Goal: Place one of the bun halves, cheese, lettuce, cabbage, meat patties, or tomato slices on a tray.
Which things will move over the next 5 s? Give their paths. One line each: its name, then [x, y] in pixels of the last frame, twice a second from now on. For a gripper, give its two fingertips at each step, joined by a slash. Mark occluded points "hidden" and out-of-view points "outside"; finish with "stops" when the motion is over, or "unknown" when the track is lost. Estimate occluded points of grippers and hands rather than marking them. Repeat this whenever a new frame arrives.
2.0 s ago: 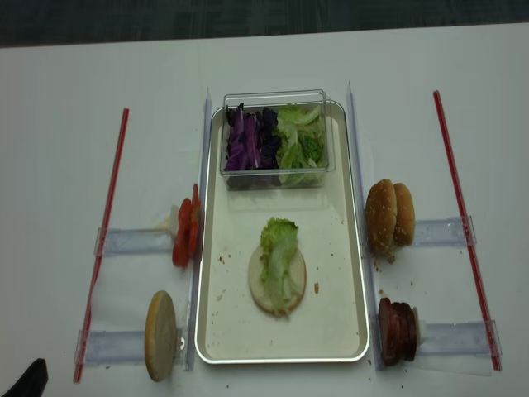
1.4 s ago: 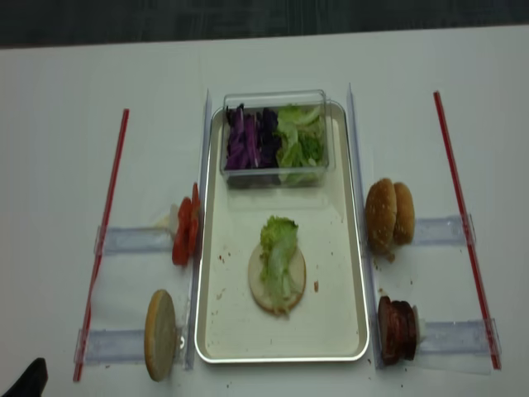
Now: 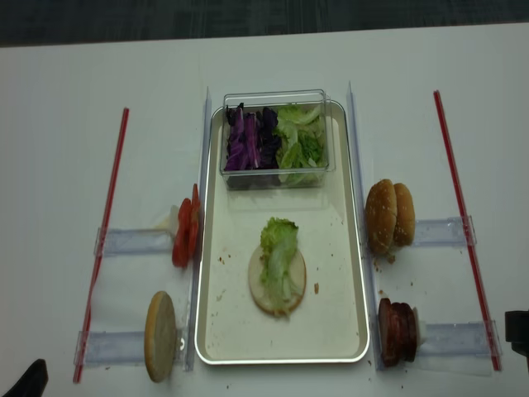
right gripper: [516, 350]/[527, 349] [502, 325]/[527, 324] [498, 326]/[527, 324] [485, 323]/[521, 322] [468, 324]/[505, 324] [429, 334]/[466, 333] [381, 335]/[417, 335] [373, 333]/[411, 333] [364, 332]/[404, 331] [360, 331]/[398, 331] [369, 333]/[395, 333]

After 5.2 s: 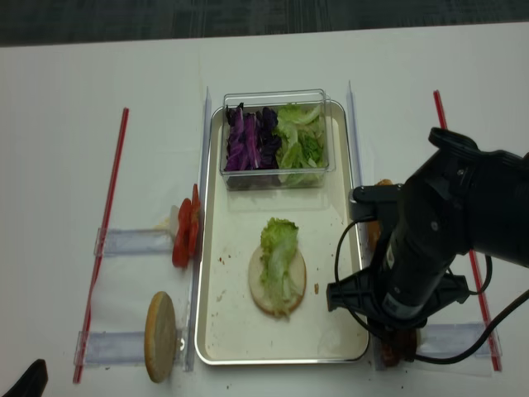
round pink-red meat slice: [385, 328] [385, 329] [385, 330] [370, 315] [350, 303] [305, 287] [273, 273] [265, 259] [268, 262] [270, 265] [271, 268]
right gripper: [373, 334]/[393, 334] [377, 334]/[392, 334] [381, 333]/[391, 333] [365, 315]/[375, 316] [345, 299]/[355, 301] [301, 284]/[310, 289] [270, 270]/[276, 277] [265, 255]/[268, 263] [267, 258]/[271, 266] [269, 261]/[273, 268] [264, 258]/[282, 271]

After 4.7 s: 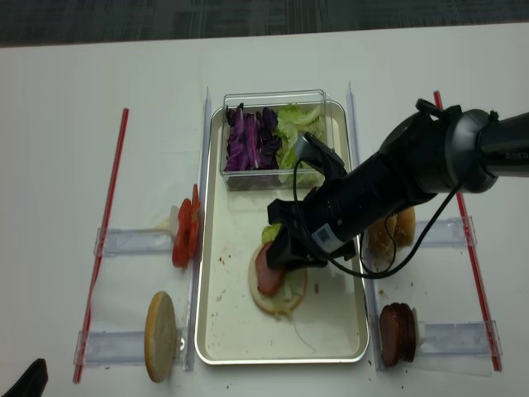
right gripper: [268, 261]/[277, 270] [262, 257]/[285, 272] [272, 252]/[300, 260] [304, 222]/[335, 221] [334, 187]/[368, 180] [364, 158]/[400, 150] [406, 136]/[443, 132] [430, 128]/[466, 126] [443, 149]/[480, 148] outside outside

